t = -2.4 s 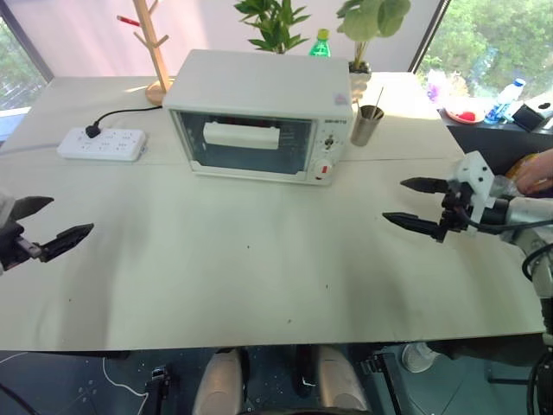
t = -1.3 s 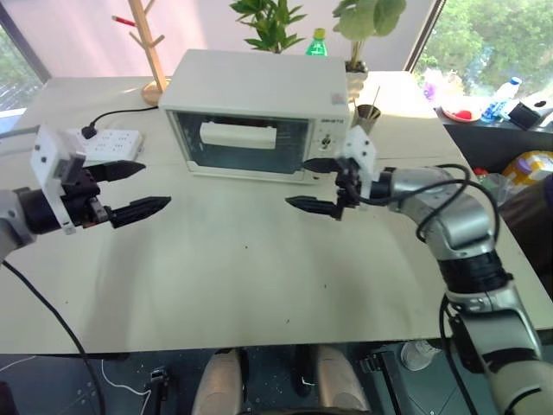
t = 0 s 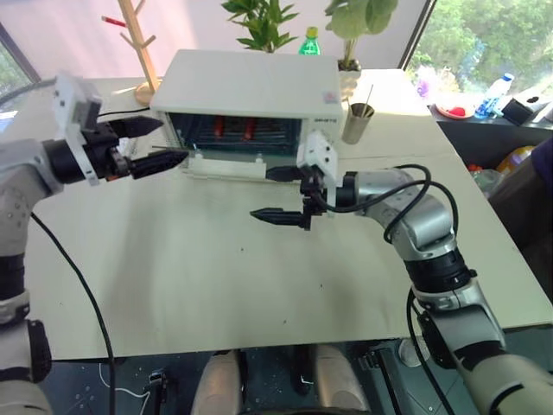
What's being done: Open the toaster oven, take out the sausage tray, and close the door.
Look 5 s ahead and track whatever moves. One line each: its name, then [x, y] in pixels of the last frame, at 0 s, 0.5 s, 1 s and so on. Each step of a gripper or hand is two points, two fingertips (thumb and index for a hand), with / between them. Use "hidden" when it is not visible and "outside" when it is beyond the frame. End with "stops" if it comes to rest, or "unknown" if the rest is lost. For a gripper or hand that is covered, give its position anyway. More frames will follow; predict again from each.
glass oven door with white handle: [232, 163] [233, 169] [235, 173] [239, 191] [243, 204] [242, 205] stops
left gripper: [163, 123]/[189, 153] [188, 129]/[193, 138] [199, 139]/[203, 143] [204, 178]/[206, 181] [212, 190]/[214, 194] [205, 163]/[219, 187] [200, 149]/[222, 176] [199, 148]/[222, 174] [196, 139]/[216, 166] [198, 134]/[213, 156] [197, 129]/[207, 152]
right gripper: [264, 174]/[250, 213] [264, 184]/[248, 221] [295, 193]/[278, 227] [349, 189]/[328, 223] [355, 183]/[332, 216] [313, 159]/[288, 194] [278, 134]/[262, 152] [267, 127]/[258, 141] [264, 131]/[260, 138] [259, 134]/[258, 139] [260, 142]/[259, 146]

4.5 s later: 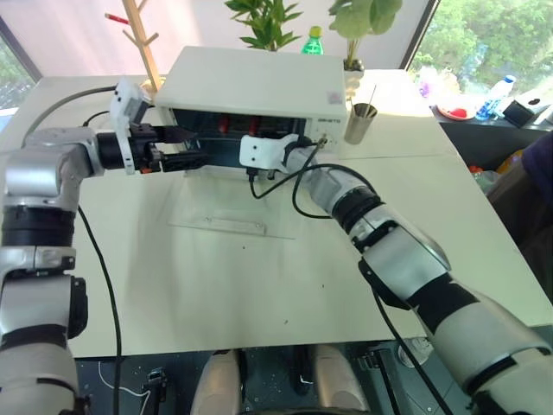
metal baking tray: [242, 128] [242, 132] [244, 143] [245, 154] [250, 176] [256, 191] [258, 195] [259, 196] [259, 198] [250, 210] [224, 218]
red sausage: [224, 121] [221, 126] [219, 140] [217, 151] [220, 173] [238, 182] [240, 186] [240, 188] [242, 205] [241, 219] [223, 227]
red sausage: [255, 124] [253, 129] [253, 143] [254, 154] [260, 174] [273, 183] [276, 182] [276, 184] [279, 186] [281, 200] [268, 201]
left gripper: [198, 134]/[213, 156] [197, 129]/[207, 152] [197, 130]/[212, 153] [199, 132]/[214, 154] [196, 132]/[211, 153] [170, 170]/[181, 184] [199, 216]/[202, 216] [235, 203]/[231, 209] [237, 210]/[234, 215] [234, 224]/[232, 228] [216, 236]/[215, 241]
right gripper: [259, 134]/[258, 139] [260, 142]/[259, 146] [260, 158]/[260, 162] [261, 171]/[262, 175] [271, 191]/[273, 195] [282, 200]/[283, 205] [285, 201]/[287, 206] [287, 202]/[289, 207] [289, 202]/[291, 207] [297, 199]/[297, 222] [334, 197]/[327, 227]
human hand: outside outside outside outside outside outside outside outside outside [524, 149]/[512, 147] [537, 150]/[528, 146]

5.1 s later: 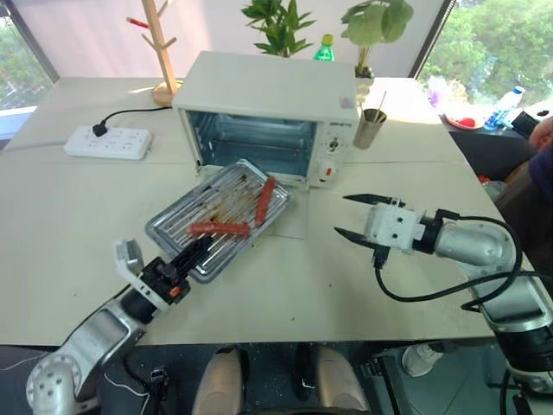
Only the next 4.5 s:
glass oven door with white handle: [248, 207] [250, 207] [250, 197] [249, 150] [255, 144] [255, 144] [255, 144] [265, 144] [249, 145] [236, 147]
metal baking tray: [219, 220] [134, 227] [76, 231] [72, 229] [111, 225] [188, 241] [252, 243] [270, 237] [260, 239] [252, 240]
red sausage: [219, 228] [147, 233] [97, 239] [92, 239] [133, 233] [209, 250] [264, 258] [278, 252] [269, 251] [261, 252]
red sausage: [264, 201] [180, 197] [126, 195] [122, 197] [166, 199] [250, 227] [307, 239] [326, 246] [314, 247] [306, 247]
left gripper: [212, 239]/[211, 243] [137, 250]/[137, 255] [83, 258]/[84, 263] [77, 254]/[79, 259] [117, 247]/[118, 252] [181, 260]/[179, 265] [231, 257]/[228, 260] [247, 244]/[244, 247] [216, 247]/[213, 250] [184, 258]/[181, 259]
right gripper: [342, 197]/[334, 227] [329, 205]/[319, 230] [317, 204]/[307, 225] [309, 176]/[296, 197] [318, 190]/[305, 214] [353, 207]/[343, 234] [388, 224]/[376, 252] [397, 231]/[381, 259] [383, 226]/[368, 253] [372, 221]/[358, 247]
human hand: [540, 150]/[532, 146] [541, 147]/[533, 143] [540, 148]/[532, 144] [529, 154]/[520, 150] [538, 157]/[531, 156] [540, 156]/[532, 154] [541, 158]/[532, 156] [551, 163]/[545, 161] [535, 156]/[527, 154] [522, 150]/[514, 148]

